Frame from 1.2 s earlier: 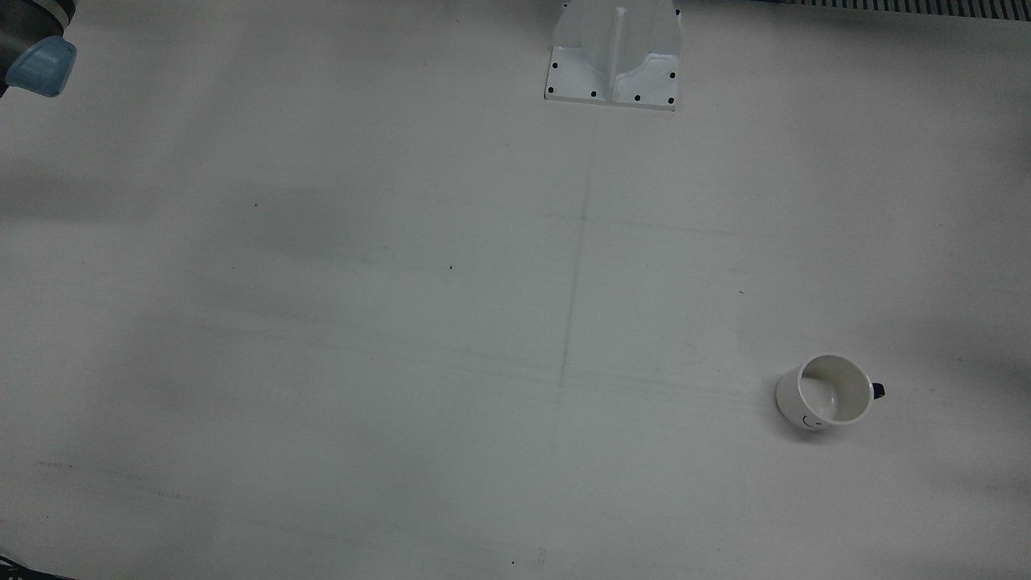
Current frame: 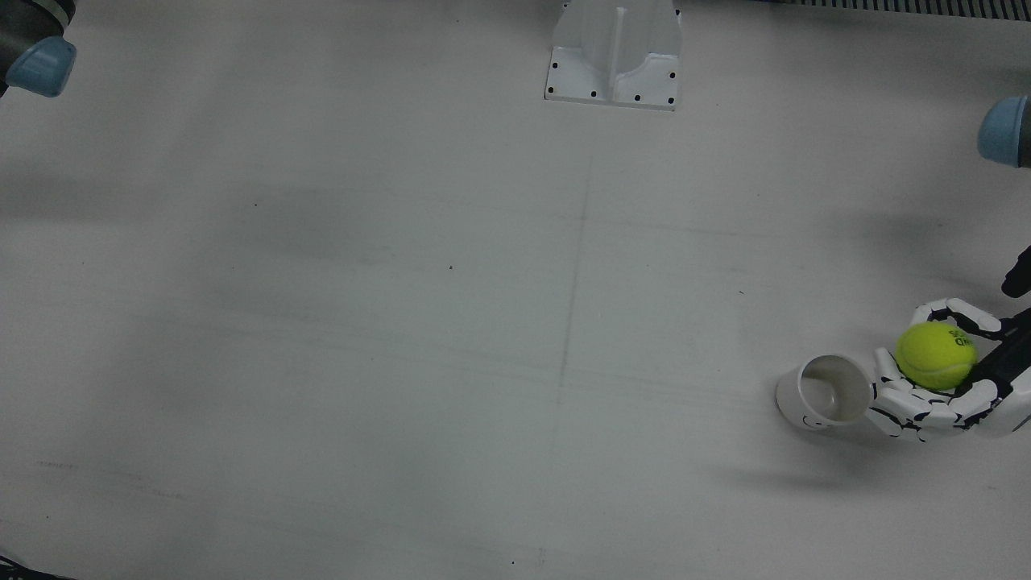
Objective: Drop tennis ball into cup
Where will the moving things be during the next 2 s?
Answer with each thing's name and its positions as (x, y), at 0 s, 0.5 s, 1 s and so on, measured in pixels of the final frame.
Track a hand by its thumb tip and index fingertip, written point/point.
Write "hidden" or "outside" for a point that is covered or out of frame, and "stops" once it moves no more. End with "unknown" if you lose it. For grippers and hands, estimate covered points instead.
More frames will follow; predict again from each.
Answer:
yellow tennis ball: (936, 356) (891, 386) (861, 398) (842, 398) (825, 398)
white and black robot hand: (913, 325)/(881, 350) (898, 339)/(854, 382) outside outside outside

